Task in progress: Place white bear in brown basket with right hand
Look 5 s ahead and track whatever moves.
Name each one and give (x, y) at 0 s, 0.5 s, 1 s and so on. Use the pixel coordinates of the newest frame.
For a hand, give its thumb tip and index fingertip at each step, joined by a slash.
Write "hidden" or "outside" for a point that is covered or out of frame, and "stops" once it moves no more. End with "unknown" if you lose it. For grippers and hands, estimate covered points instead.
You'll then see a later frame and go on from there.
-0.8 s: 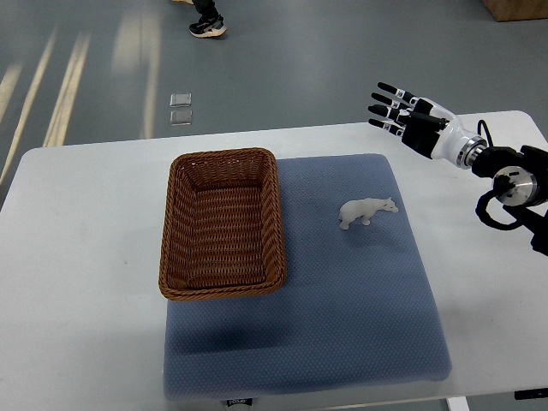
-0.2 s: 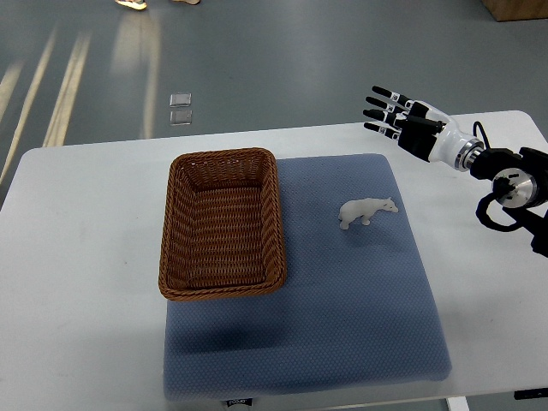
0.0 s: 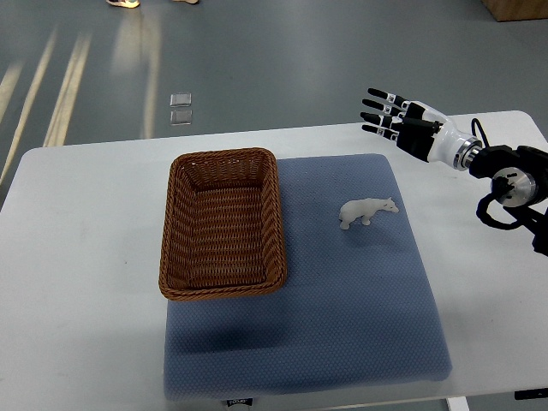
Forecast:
white toy bear: (367, 211) (367, 211) (367, 211) (367, 211) (367, 211) (367, 208) (361, 198) (339, 180) (265, 171) (223, 199) (225, 206)
black and white robot hand: (377, 131)/(368, 91) (372, 131)/(360, 91) (363, 168)/(342, 122) (363, 203)/(331, 154) (365, 217)/(333, 175) (363, 220)/(336, 193) (356, 212)/(336, 203) (336, 196)/(317, 193) (264, 187)/(242, 186) (223, 216)/(200, 215) (226, 218)/(199, 214)

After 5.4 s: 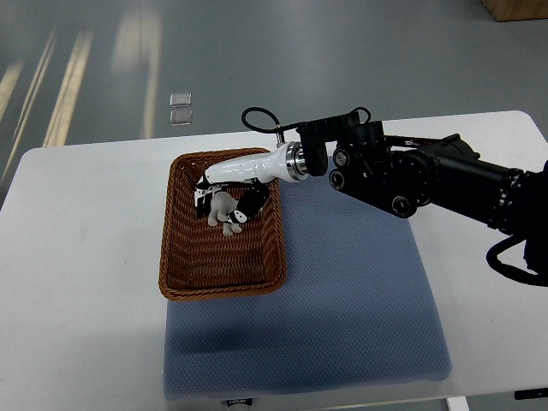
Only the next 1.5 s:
white toy bear: (226, 212) (216, 244) stops
black and white robot hand: (229, 218)/(199, 214) (211, 214)/(164, 160) (229, 158)/(209, 107) (284, 130)/(284, 93)

